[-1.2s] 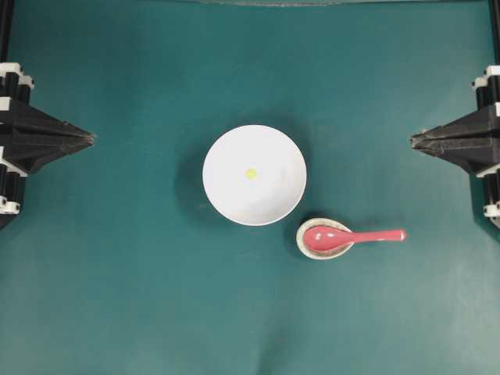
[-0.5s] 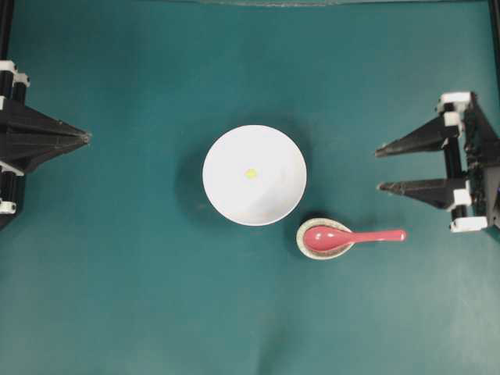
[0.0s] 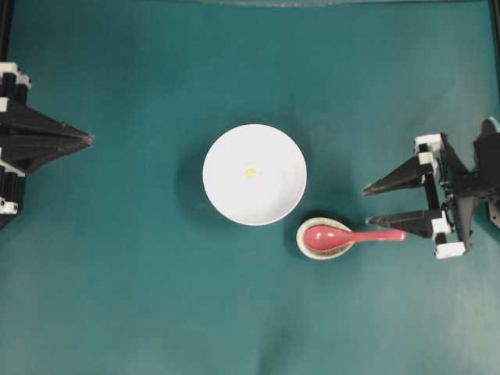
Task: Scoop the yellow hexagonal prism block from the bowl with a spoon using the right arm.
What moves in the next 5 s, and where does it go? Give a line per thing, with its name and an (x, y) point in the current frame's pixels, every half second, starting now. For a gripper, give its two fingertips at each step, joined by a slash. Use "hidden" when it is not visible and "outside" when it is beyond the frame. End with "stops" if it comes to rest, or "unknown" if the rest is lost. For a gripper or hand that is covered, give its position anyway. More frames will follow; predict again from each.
red spoon: (350, 237) (350, 237) (350, 237) (350, 237) (350, 237) (348, 239) (337, 218) (324, 190) (303, 165) (295, 169) (283, 167)
right gripper: (362, 192)/(366, 221) (361, 212)/(367, 239) (360, 223)/(363, 248) (357, 223)/(359, 248) (356, 225)/(358, 250) (354, 231)/(355, 247) (344, 209)/(344, 224) (333, 180)/(331, 196) (314, 155)/(313, 169) (302, 158)/(301, 173) (288, 158)/(288, 173)

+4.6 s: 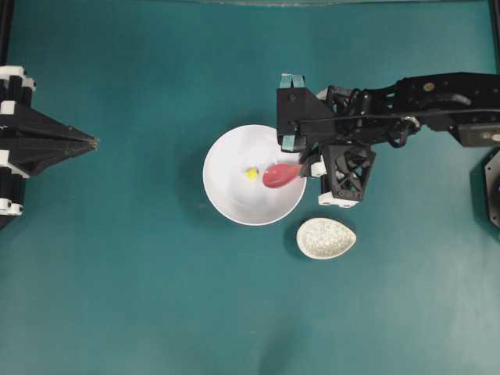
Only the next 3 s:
red spoon: (295, 170) (280, 167) (265, 166) (255, 164) (252, 162) (263, 157) (281, 150)
yellow hexagonal prism block: (251, 173) (241, 172) (229, 172) (219, 170) (219, 164) (228, 155) (249, 149)
right gripper: (300, 159)/(299, 174) (285, 158)/(285, 173) (270, 158)/(269, 172) (259, 157)/(257, 171) (259, 154)/(257, 168) (272, 149)/(271, 165) (291, 143)/(290, 159)

